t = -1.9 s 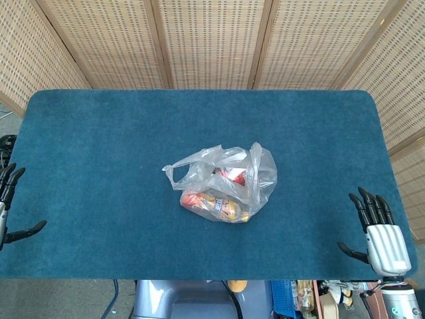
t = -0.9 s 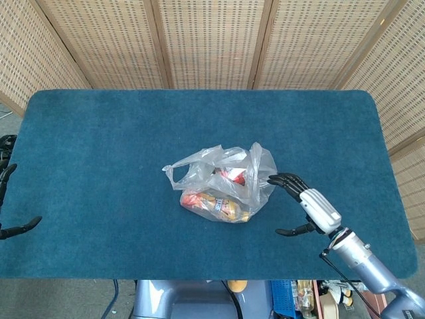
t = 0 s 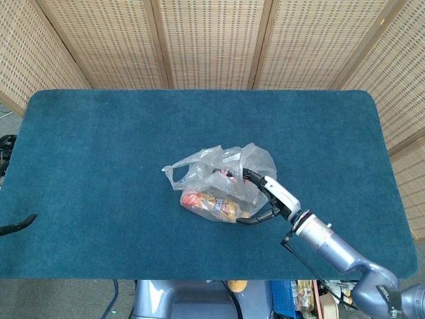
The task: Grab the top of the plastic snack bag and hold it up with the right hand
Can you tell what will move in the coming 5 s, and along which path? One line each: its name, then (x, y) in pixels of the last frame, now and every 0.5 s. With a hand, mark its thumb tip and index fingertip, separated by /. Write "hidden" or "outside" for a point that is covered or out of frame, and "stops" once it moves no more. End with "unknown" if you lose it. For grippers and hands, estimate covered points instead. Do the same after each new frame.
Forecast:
left robot hand: (37, 215)/(10, 162) (35, 214)/(9, 161) (35, 213)/(8, 160) (54, 201)/(36, 150) (82, 185)/(76, 135) (123, 175)/(134, 135) (146, 173)/(164, 141) (163, 171)/(184, 149) (172, 170)/(187, 156) (178, 170)/(186, 160) (172, 167)/(183, 158)
right robot hand: (236, 220)/(226, 174) (230, 195)/(214, 167) (213, 179)/(203, 171) (216, 175)/(212, 169) (232, 171)/(226, 166) (237, 177)/(231, 168) (242, 177)/(236, 168) (243, 177)/(237, 169) (244, 177)/(238, 168) stops

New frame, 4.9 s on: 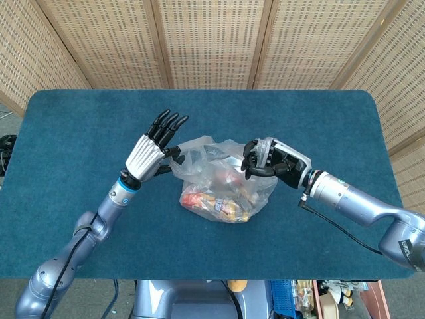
left robot hand: (173, 168)/(184, 159) (173, 163)/(180, 149) (181, 150)/(169, 103) (192, 141)/(182, 89) (205, 135)/(206, 85) (209, 131)/(214, 78) (209, 128)/(216, 75) (207, 127)/(214, 73) (203, 128)/(208, 74) (205, 129)/(210, 75) (208, 130)/(216, 77)
right robot hand: (247, 178)/(242, 169) (246, 178)/(241, 169) (243, 179)/(239, 171) (240, 171)/(237, 163) (234, 167)/(225, 155) (225, 167)/(216, 154) (219, 162)/(211, 146) (218, 162)/(207, 142) (223, 160)/(212, 140) (219, 160)/(212, 136) (210, 161)/(205, 134)

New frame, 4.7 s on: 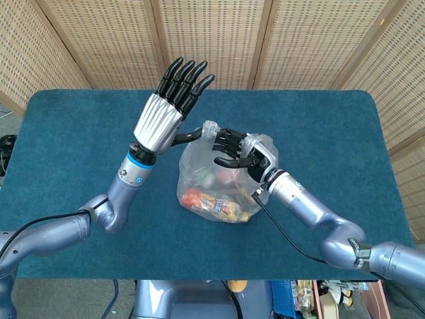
left robot hand: (207, 129)/(214, 76) (210, 131)/(218, 77) (211, 131)/(218, 76) (209, 131)/(215, 73) (208, 131)/(214, 73) (208, 131)/(213, 73) (209, 129)/(212, 70) (186, 117)/(181, 55) (133, 117)/(115, 56) (75, 144)/(46, 89) (46, 175)/(13, 126)
right robot hand: (214, 160)/(210, 134) (206, 161)/(201, 134) (199, 159)/(193, 131) (197, 156)/(188, 129) (196, 155)/(188, 127) (196, 155)/(190, 126) (197, 153)/(191, 126) (199, 154)/(195, 139) (205, 148)/(209, 147) (211, 143)/(222, 143) (217, 144)/(226, 141)

